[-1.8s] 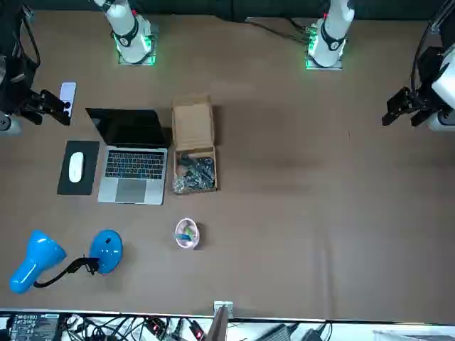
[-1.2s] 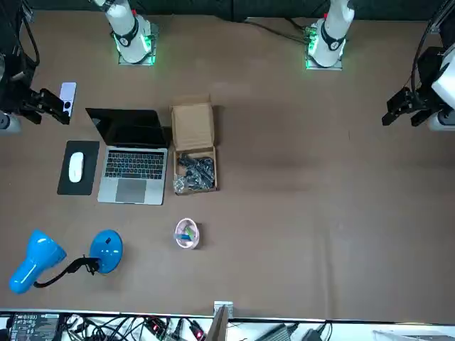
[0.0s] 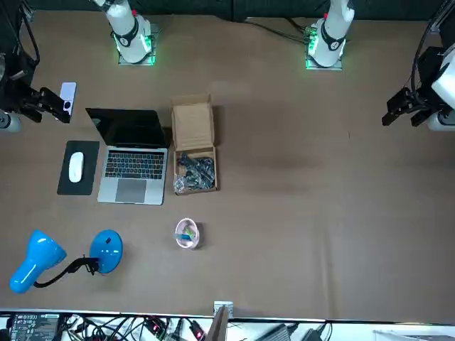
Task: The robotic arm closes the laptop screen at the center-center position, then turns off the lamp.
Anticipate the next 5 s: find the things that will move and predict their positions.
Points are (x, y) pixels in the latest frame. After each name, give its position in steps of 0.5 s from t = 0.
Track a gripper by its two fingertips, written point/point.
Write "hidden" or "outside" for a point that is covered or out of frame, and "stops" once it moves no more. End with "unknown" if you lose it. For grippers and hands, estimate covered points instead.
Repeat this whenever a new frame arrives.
left gripper: (68, 121)/(39, 121) (70, 105)/(41, 104) (84, 78)/(57, 76) (95, 62)/(71, 60) (98, 64)/(84, 63) (104, 78)/(98, 78) (117, 93)/(113, 93) (125, 102)/(121, 102) (127, 107)/(123, 107) (127, 116)/(123, 116) (125, 134)/(122, 134)

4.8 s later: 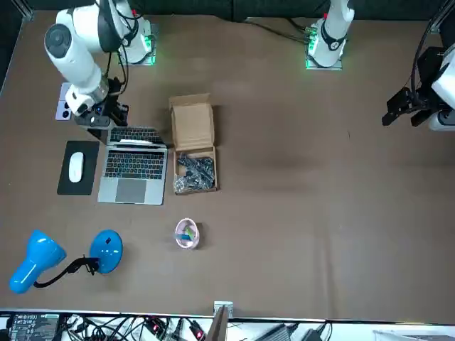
silver laptop: (130, 164) (131, 169) (131, 174) stops
left gripper: (125, 126)/(122, 126) (125, 151)/(122, 151) (125, 176)/(122, 176) (125, 185)/(121, 186) (125, 192)/(121, 192) (120, 196)/(117, 197) (116, 200)/(112, 201) (113, 205)/(110, 205) (118, 209)/(115, 210) (123, 216)/(120, 217) (123, 224)/(120, 224)

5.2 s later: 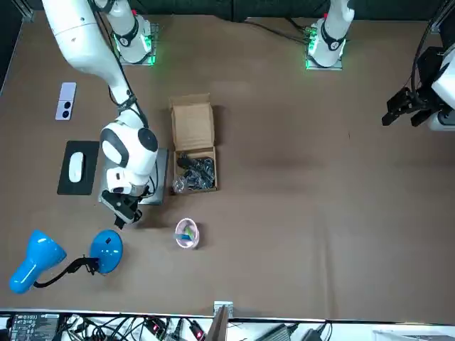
left gripper: (122, 228)/(119, 228) (117, 233)/(114, 233) (113, 238)/(110, 238) (111, 240)/(109, 240) (110, 242)/(107, 242) stops

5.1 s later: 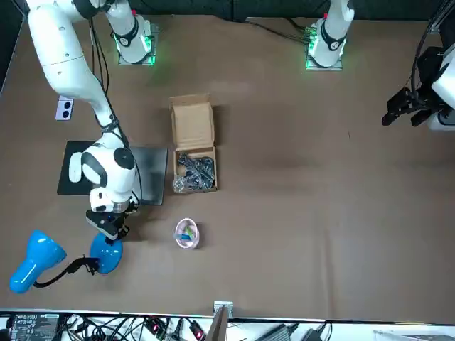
left gripper: (112, 245)/(109, 244) (111, 246)/(108, 245) (111, 247)/(108, 246) (110, 248)/(107, 247) (110, 249)/(107, 248) (109, 249)/(107, 249) (109, 249)/(107, 249) (109, 250)/(106, 249) (108, 251)/(105, 250) (106, 252)/(104, 252) (105, 254)/(102, 253)

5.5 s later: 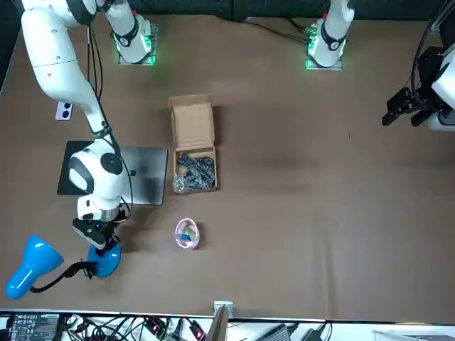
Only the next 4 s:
left gripper: (103, 256)/(100, 255) (104, 251)/(97, 254) (108, 244)/(96, 246) (120, 234)/(104, 224) (135, 220)/(114, 208) (136, 194)/(112, 185) (134, 158)/(107, 154) (109, 121)/(81, 117) (76, 112)/(48, 107)

